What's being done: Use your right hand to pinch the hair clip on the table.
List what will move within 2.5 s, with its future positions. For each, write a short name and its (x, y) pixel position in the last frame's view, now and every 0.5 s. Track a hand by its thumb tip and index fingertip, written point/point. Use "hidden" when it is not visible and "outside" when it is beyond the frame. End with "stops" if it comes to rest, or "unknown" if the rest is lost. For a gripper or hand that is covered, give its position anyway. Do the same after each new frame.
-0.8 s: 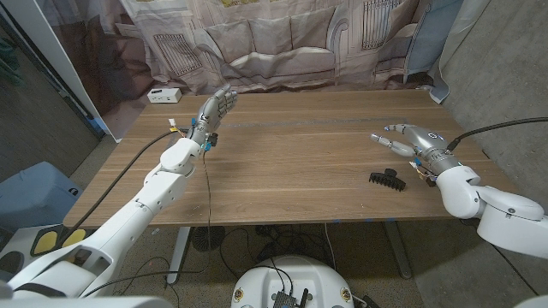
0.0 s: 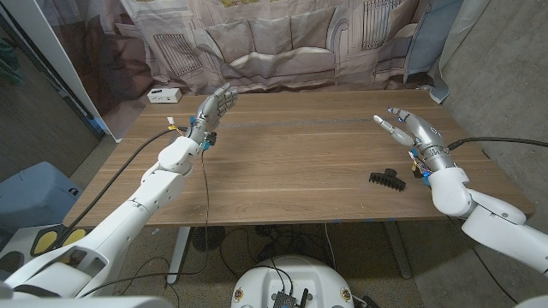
left robot hand: (229, 84)/(235, 92) (224, 80)/(232, 88) (218, 80)/(227, 87) (211, 80)/(221, 86) (214, 83)/(223, 89) (218, 86)/(225, 92)
right robot hand: (374, 117)/(389, 110) (376, 105)/(384, 104) (378, 93)/(378, 99) (376, 86)/(368, 93) (374, 85)/(363, 93) (372, 84)/(359, 93)

